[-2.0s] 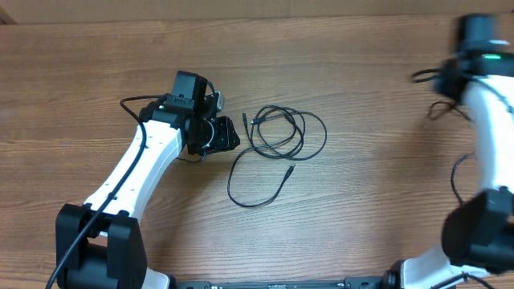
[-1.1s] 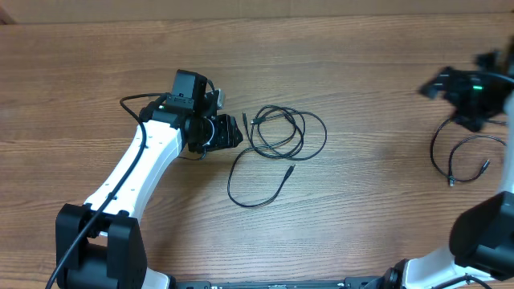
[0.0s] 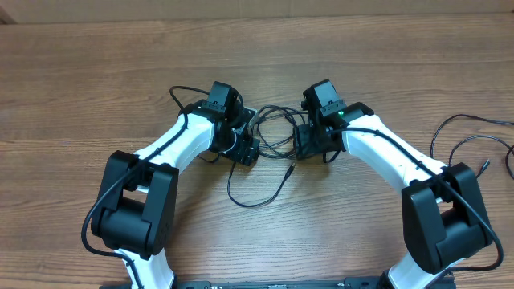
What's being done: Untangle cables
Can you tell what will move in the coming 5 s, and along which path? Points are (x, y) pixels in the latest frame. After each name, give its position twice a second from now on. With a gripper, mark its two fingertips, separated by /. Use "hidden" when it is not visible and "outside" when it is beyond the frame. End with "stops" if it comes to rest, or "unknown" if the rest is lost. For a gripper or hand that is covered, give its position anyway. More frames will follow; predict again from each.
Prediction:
long black cable: (270, 154) (271, 156) (251, 138) (244, 122) (250, 122) (252, 125) (251, 132) (252, 132) (253, 132) (255, 134) (275, 128)
black USB cable: (281, 132) (281, 132) (266, 120) (251, 112) (253, 109) (253, 111) stops
robot's left gripper: (234, 149)/(256, 157) (242, 162)/(242, 162) (211, 130)/(211, 130) (209, 101)/(210, 101) (252, 98)/(252, 98) (240, 116)/(240, 116) (238, 117)/(238, 117) (240, 118)/(240, 118) (246, 120)/(246, 120) (246, 121)/(246, 121) (229, 122)/(253, 126)
robot's right gripper: (297, 145)/(320, 142) (302, 155)/(324, 153) (328, 159)/(332, 159) (291, 146)/(313, 146) (278, 134)/(298, 132) (268, 102)/(294, 94) (259, 101)/(279, 96) (261, 110)/(285, 126) (252, 98)/(262, 122) (262, 116)/(262, 117) (289, 113)/(289, 113)

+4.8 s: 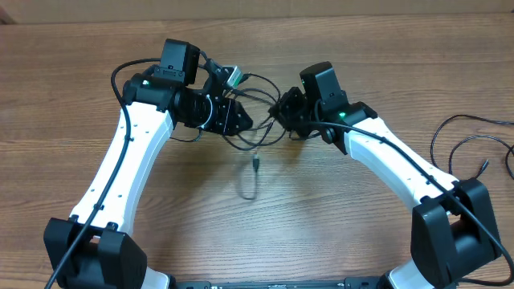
long black cable: (257, 135) (296, 120) (395, 76) (370, 75) (364, 73) (355, 82) (337, 115) (337, 115) (335, 114) (329, 113) (328, 112)
black USB cable: (254, 114) (258, 113) (303, 101) (313, 107) (313, 107) (313, 107) (312, 107) (312, 107) (306, 110) (288, 120) (286, 122)
robot's left gripper: (239, 122)/(251, 124) (224, 121)/(249, 126) (222, 120)/(247, 124) (227, 115)/(252, 118) (260, 108)/(284, 108) (272, 124)/(294, 123) (294, 108)/(317, 113) (293, 113)/(315, 118) (263, 131)/(277, 134) (213, 153)/(226, 152) (215, 145)/(228, 142)
robot's right gripper: (272, 112)/(272, 112) (353, 101)/(353, 101) outside (414, 17)/(414, 17) (403, 15)/(403, 15) (405, 21)/(405, 21) (409, 29)/(409, 29) (415, 45)/(419, 47) (416, 47)/(419, 49) (416, 48)/(419, 49) (390, 61)/(397, 64)

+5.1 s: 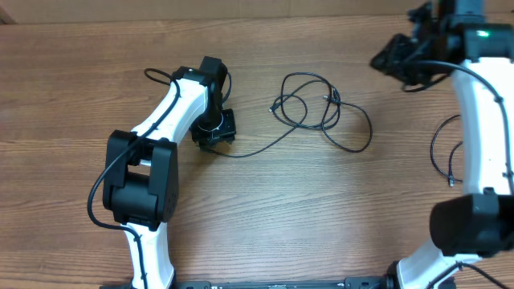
long black cable: (328, 112) (328, 112) (328, 112) (327, 111) (324, 104) (369, 42) (512, 134) (490, 115) (475, 118) (461, 127) (461, 127)
black USB cable: (286, 122) (286, 122) (286, 122) (286, 122) (286, 122) (275, 118) (288, 127) stops
robot's left gripper: (217, 145)/(230, 142) (230, 150)/(246, 148) (230, 151)/(247, 150) (229, 157)/(245, 156) (228, 157)/(245, 157) (228, 158)/(245, 157) (228, 158)/(245, 157) (228, 158)/(245, 157) (226, 159)/(245, 158) (220, 137)/(243, 136) (170, 125)/(197, 117)
robot's right gripper: (372, 64)/(383, 69) (326, 94)/(339, 97) (321, 111)/(331, 114) (322, 116)/(328, 118) (333, 90)/(333, 90) outside outside outside outside (447, 20)/(478, 40) (328, 79)/(356, 88)

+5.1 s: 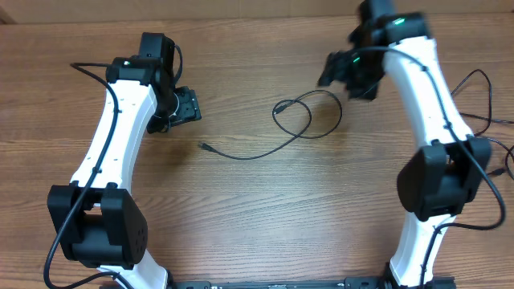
black USB cable: (286, 127) (286, 127) (283, 128) (282, 131) (308, 123) (308, 123) (308, 123) (308, 123) (308, 123) (307, 124) (312, 123)
robot's right gripper: (320, 87)/(347, 95) (294, 121)/(317, 126) (301, 130)/(307, 131) (308, 122)/(308, 122) (327, 38)/(327, 38) (324, 73)/(345, 79) (326, 107)/(354, 115) (325, 122)/(351, 131) (329, 133)/(345, 141) (327, 139)/(327, 139) (336, 127)/(336, 127)

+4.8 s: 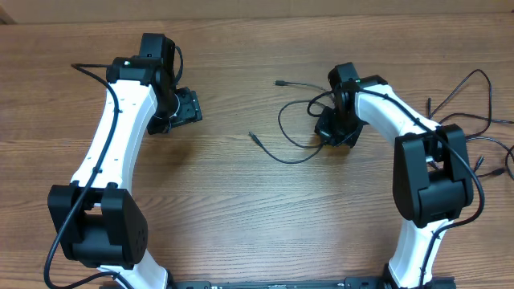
black USB cable: (304, 124) (326, 119) (344, 114) (344, 114) (344, 114) (344, 114) (344, 114) (344, 114) (355, 118) (377, 121) (387, 125)
robot's right gripper: (326, 141)/(326, 141) (417, 75)/(417, 75) (495, 83)/(500, 89) (386, 92)/(413, 101) (321, 138)/(348, 125) (313, 141)/(334, 118) (313, 145)/(330, 124) (319, 140)/(325, 135) (333, 124)/(333, 124) (493, 113)/(493, 113) (467, 73)/(494, 103)

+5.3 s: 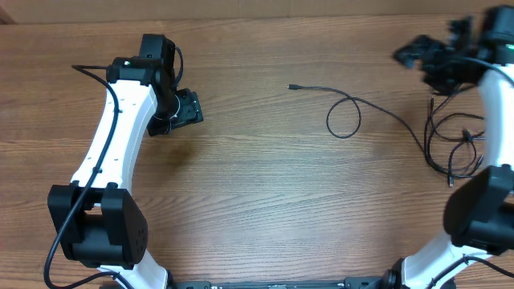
black USB cable: (388, 128) (388, 128) (388, 128) (388, 128) (393, 127) (403, 127) (404, 133) (397, 137) stops
robot's right gripper: (391, 57)/(419, 74) (333, 70)/(372, 70) (337, 78)/(368, 84) (335, 97)/(363, 106) (349, 111)/(358, 115) (388, 114)/(388, 114) outside (456, 94)/(475, 110) (361, 83)/(387, 87) (337, 44)/(366, 63) (329, 58)/(350, 85)

